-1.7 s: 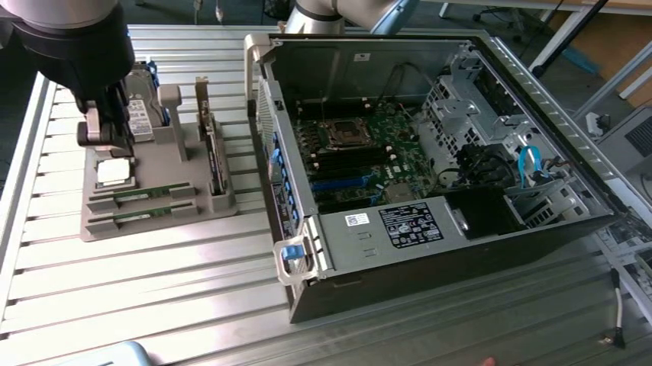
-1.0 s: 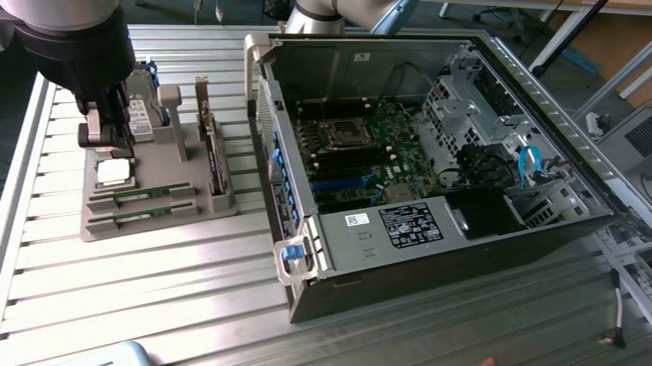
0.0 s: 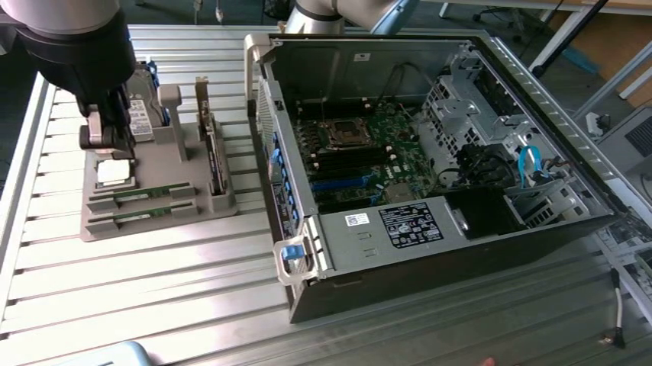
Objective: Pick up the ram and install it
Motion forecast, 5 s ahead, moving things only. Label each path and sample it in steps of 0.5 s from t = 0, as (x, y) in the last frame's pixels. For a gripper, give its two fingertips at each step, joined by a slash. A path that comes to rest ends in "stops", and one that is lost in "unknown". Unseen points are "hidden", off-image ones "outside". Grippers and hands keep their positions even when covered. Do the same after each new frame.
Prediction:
black robot gripper: (122, 157)/(121, 137) (123, 157)/(122, 138) (124, 159)/(123, 139) (124, 161)/(123, 141) (126, 162)/(125, 143) (126, 164)/(125, 144) (127, 166)/(126, 146) (128, 168)/(127, 148) (128, 169)/(127, 150) stops

